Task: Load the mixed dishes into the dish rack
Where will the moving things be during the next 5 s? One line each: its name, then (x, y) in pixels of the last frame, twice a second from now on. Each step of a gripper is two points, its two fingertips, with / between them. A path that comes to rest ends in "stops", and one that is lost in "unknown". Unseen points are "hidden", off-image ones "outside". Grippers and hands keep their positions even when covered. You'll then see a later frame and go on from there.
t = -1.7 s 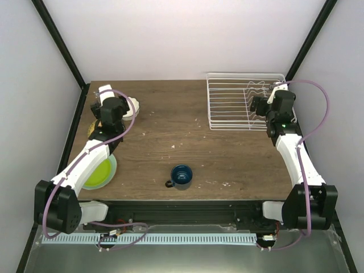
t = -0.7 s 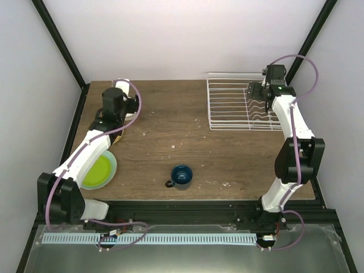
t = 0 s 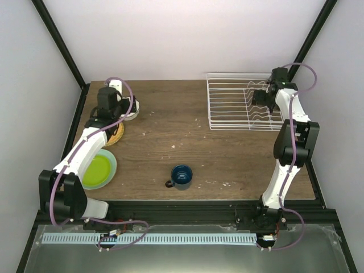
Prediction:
white wire dish rack: (249, 102) (249, 102) (249, 102) (247, 104) (232, 110) (215, 120) (213, 125) (213, 126) (213, 126) (213, 126) (209, 126)
robot's left gripper: (111, 97)/(133, 96) (110, 97)/(132, 97) (111, 98)/(133, 98) (112, 99)/(134, 98) (114, 99)/(135, 99) (115, 99)/(136, 99) (132, 102)/(152, 103) (152, 105)/(170, 106) (163, 107)/(181, 109) (162, 118)/(180, 122) (156, 123)/(174, 126)
robot's right gripper: (254, 101)/(274, 105) (250, 106)/(268, 110) (252, 111)/(271, 114) (248, 117)/(267, 121) (229, 126)/(249, 129) (215, 139)/(235, 139) (215, 140)/(236, 140) (224, 116)/(246, 118) (264, 103)/(285, 109) (254, 123)/(274, 128) (244, 133)/(264, 138)

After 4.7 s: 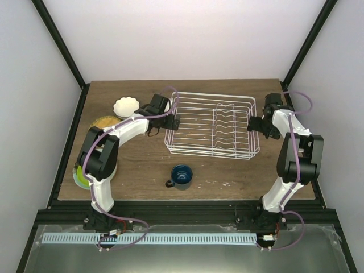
white wire dish rack: (213, 126) (207, 127) (202, 128) (196, 129) (191, 130) (186, 132) (185, 134) stops
robot's left gripper: (160, 119)/(178, 123) (153, 125)/(172, 128) (141, 132)/(160, 134) (134, 140)/(154, 141) (129, 145)/(149, 145) (124, 147)/(144, 146) (122, 151)/(143, 150) (121, 155)/(142, 153) (122, 132)/(143, 130) (104, 103)/(125, 97) (99, 105)/(118, 100)
robot's right gripper: (250, 130)/(270, 135) (242, 134)/(262, 138) (234, 136)/(254, 139) (228, 137)/(248, 139) (223, 136)/(243, 137) (218, 139)/(238, 140) (217, 141)/(236, 142) (216, 143)/(236, 144) (219, 138)/(240, 138) (221, 118)/(243, 117) (218, 111)/(239, 110)

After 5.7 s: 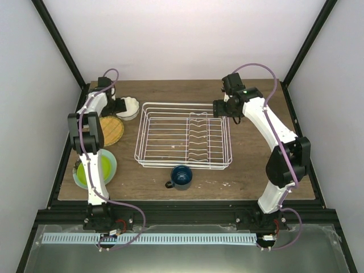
white scalloped bowl: (127, 108) (127, 108) (130, 105) (125, 86) (144, 93) (155, 107) (157, 110) (159, 110) (161, 110) (163, 112) (163, 115)
robot's left gripper: (109, 114)/(123, 110) (115, 112)/(119, 111) (118, 110)/(119, 110) (107, 87)/(109, 87) (135, 96)/(136, 95) (143, 109)/(144, 109) (146, 111)/(147, 111) (149, 111)/(150, 111) (153, 110)/(155, 110) (155, 118)/(159, 116) (153, 121)/(162, 118)
robot's right gripper: (215, 112)/(232, 112) (215, 113)/(231, 113) (209, 110)/(226, 109) (191, 102)/(205, 101) (178, 102)/(187, 98) (174, 107)/(180, 104) (166, 113)/(170, 111) (167, 113)/(170, 112) (171, 111)/(173, 110) (170, 112)/(173, 111) (168, 116)/(172, 115)

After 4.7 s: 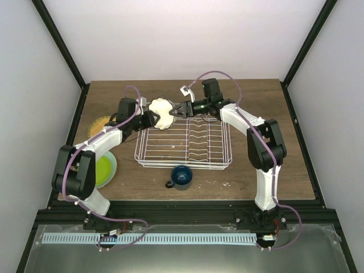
white scalloped bowl: (162, 113) (165, 117) (167, 119) (168, 116) hidden (169, 120) (170, 122) stops
robot's left gripper: (154, 119)/(160, 117) (151, 122)/(162, 118) (146, 120)/(159, 117) (137, 93)/(154, 89) (122, 95)/(141, 90) (120, 102)/(139, 98) (120, 106)/(138, 102) (120, 106)/(139, 102) (120, 107)/(139, 103) (87, 123)/(105, 113) (77, 139)/(88, 124)
robot's right gripper: (169, 113)/(172, 113) (168, 117)/(172, 116) (171, 119)/(176, 118) (170, 117)/(177, 113) (162, 131)/(167, 122) (167, 126)/(171, 116) (172, 129)/(175, 119) (171, 134)/(176, 117) (169, 140)/(175, 120) (159, 134)/(171, 115) (169, 128)/(184, 114)

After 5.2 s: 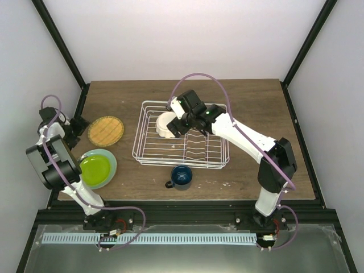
yellow woven plate: (106, 131) (106, 131) (106, 131) (107, 131) (109, 128) (107, 122) (117, 100) (133, 101) (152, 108) (158, 106) (177, 102)
robot's left gripper: (79, 138)/(89, 123) (83, 144)/(92, 129) (87, 139)/(93, 126) (91, 137)/(93, 132) (94, 134)/(94, 133) (92, 125)/(92, 124) (96, 99)/(96, 99) (116, 101)/(117, 100) (134, 106)/(135, 106) (133, 107)/(138, 105) (122, 94)/(132, 90)
robot's right gripper: (169, 129)/(184, 115) (169, 128)/(184, 115) (170, 131)/(184, 118) (170, 130)/(184, 117) (170, 130)/(184, 117) (165, 127)/(179, 114) (158, 117)/(169, 110) (156, 111)/(163, 108) (157, 110)/(159, 109) (161, 110)/(162, 109) (186, 95)/(187, 93)

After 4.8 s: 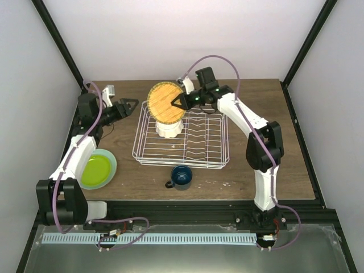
yellow woven plate: (166, 103) (195, 100) (199, 105) (198, 110) (197, 118) stops
robot's left gripper: (130, 105)/(138, 101) (102, 91)/(117, 86) (93, 107)/(109, 101) (86, 114)/(103, 108) (87, 125)/(103, 118) (89, 139)/(105, 131) (82, 155)/(95, 142) (82, 172)/(89, 156) (85, 177)/(88, 161) (66, 155)/(72, 140) (64, 161)/(77, 149)
robot's right gripper: (173, 103)/(174, 102) (202, 98)/(203, 96) (208, 103)/(209, 101) (203, 106)/(204, 104) (201, 115)/(201, 112) (198, 118)/(202, 107) (194, 111)/(204, 90) (187, 99)/(201, 83) (184, 104)/(198, 90) (167, 107)/(177, 97) (164, 112)/(173, 102)

